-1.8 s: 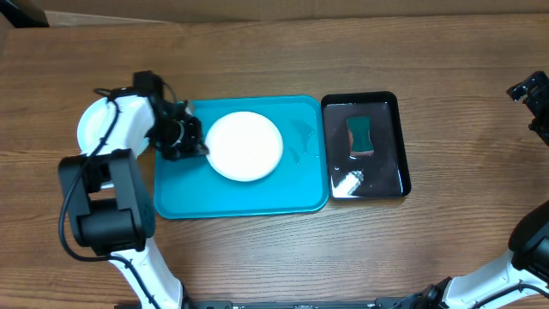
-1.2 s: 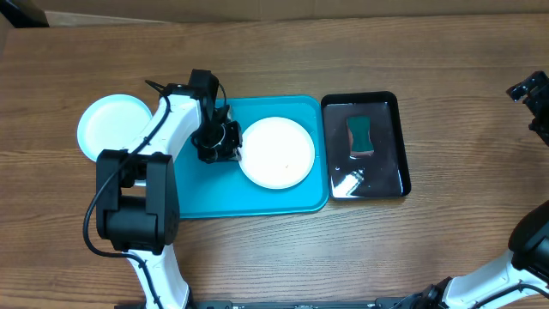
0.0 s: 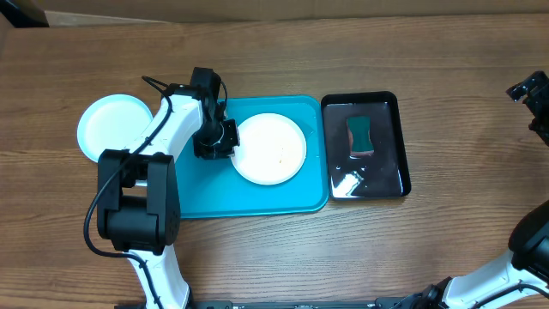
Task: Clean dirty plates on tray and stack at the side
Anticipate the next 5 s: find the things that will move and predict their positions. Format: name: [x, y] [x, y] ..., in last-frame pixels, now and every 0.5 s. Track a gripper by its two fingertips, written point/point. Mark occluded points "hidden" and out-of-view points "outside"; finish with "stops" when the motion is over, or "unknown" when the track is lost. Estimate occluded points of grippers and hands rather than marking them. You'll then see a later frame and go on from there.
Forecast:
left gripper: [235, 152]/[232, 154] [240, 153]/[234, 155] [244, 153]/[238, 156] stops
right gripper: [507, 92]/[529, 127] [493, 86]/[508, 123] [398, 101]/[425, 121] [348, 129]/[378, 135] [346, 145]/[374, 149] [349, 146]/[372, 149] [349, 146]/[373, 149] [348, 146]/[373, 149] [344, 145]/[373, 149] [341, 143]/[372, 149] [350, 147]/[371, 149]

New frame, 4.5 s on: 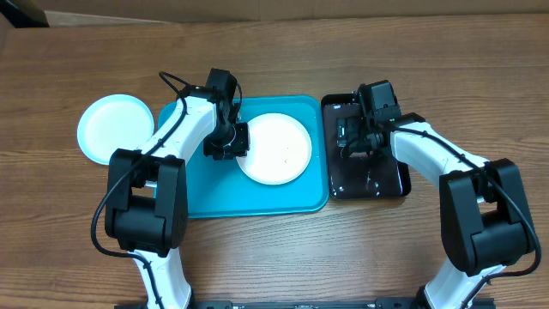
right gripper: [341, 143]/[372, 149] [350, 147]/[371, 149] [348, 147]/[371, 149] [348, 149]/[372, 151] [353, 147]/[372, 149] [353, 147]/[373, 149] [353, 140]/[375, 142] [355, 143]/[377, 146] [357, 146]/[379, 149] [358, 145]/[381, 148] [351, 141]/[375, 143]

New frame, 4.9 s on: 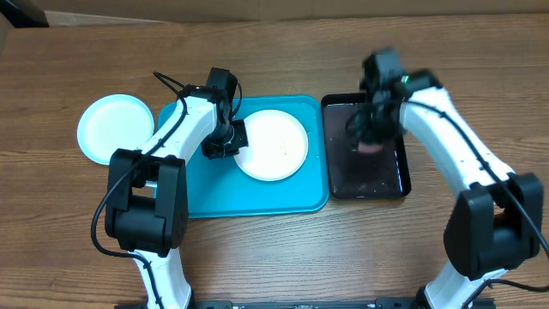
green and pink sponge: [370, 136] [336, 137] [302, 139] [282, 141] [287, 144] [279, 149] [311, 139] [354, 125] [364, 140] stops
right gripper: [358, 141]/[382, 143] [325, 144]/[348, 144] [293, 147]/[314, 144] [274, 150]/[293, 145] [277, 153]/[297, 149] [268, 158]/[291, 153] [300, 144]/[324, 142] [342, 124]/[367, 128] [357, 138]/[381, 142] [379, 107]/[410, 118] [418, 105]/[447, 120]

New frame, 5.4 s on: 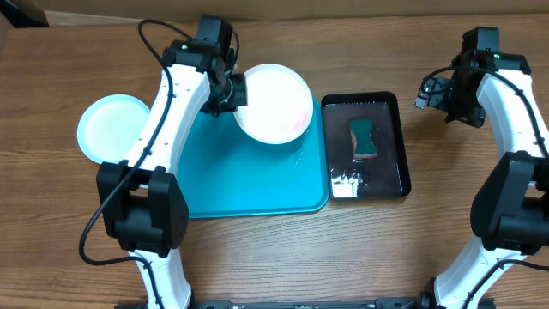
white plate: [273, 104] [322, 119] [335, 116] [349, 112] [363, 108] [317, 101] [238, 94] [132, 102] [93, 119] [99, 119] [116, 129]
left gripper: [239, 107]/[235, 111] [308, 123]/[301, 123] [317, 127]/[314, 130] [326, 132]/[326, 138] [335, 136]/[339, 146] [288, 113]/[286, 118] [206, 102]/[200, 105] [100, 119]/[95, 124] [68, 137]/[63, 142] [82, 132]/[75, 141] [123, 110]/[105, 133]

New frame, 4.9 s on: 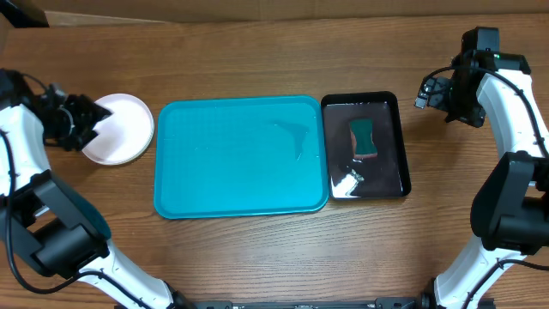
left gripper: [112, 112]/[96, 135] [171, 99]/[142, 124] [171, 104]/[138, 127] stops
right gripper: [418, 105]/[447, 120] [418, 105]/[447, 120] [418, 105]/[447, 120] [413, 105]/[442, 120] [412, 98]/[432, 106] [469, 179]/[511, 195] [457, 201]/[519, 193] [412, 183]/[472, 159] [390, 180]/[439, 163] [383, 180]/[427, 167] [381, 181]/[428, 167]

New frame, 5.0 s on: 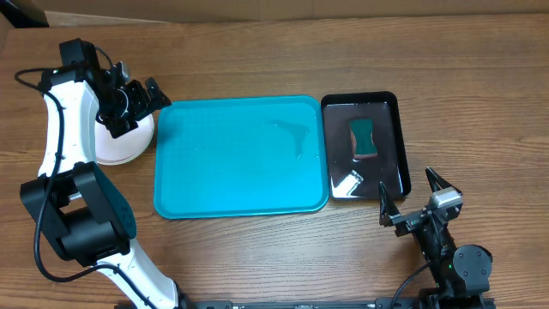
left gripper: [171, 104]/[138, 127] [171, 104]/[138, 127] [164, 99]/[128, 125] [160, 104]/[117, 130] [162, 147]/[103, 159] [165, 191]/[90, 189] [161, 182]/[99, 185] [158, 173]/[107, 181] [154, 165]/[116, 177] [172, 173]/[125, 181] [183, 178]/[131, 184]

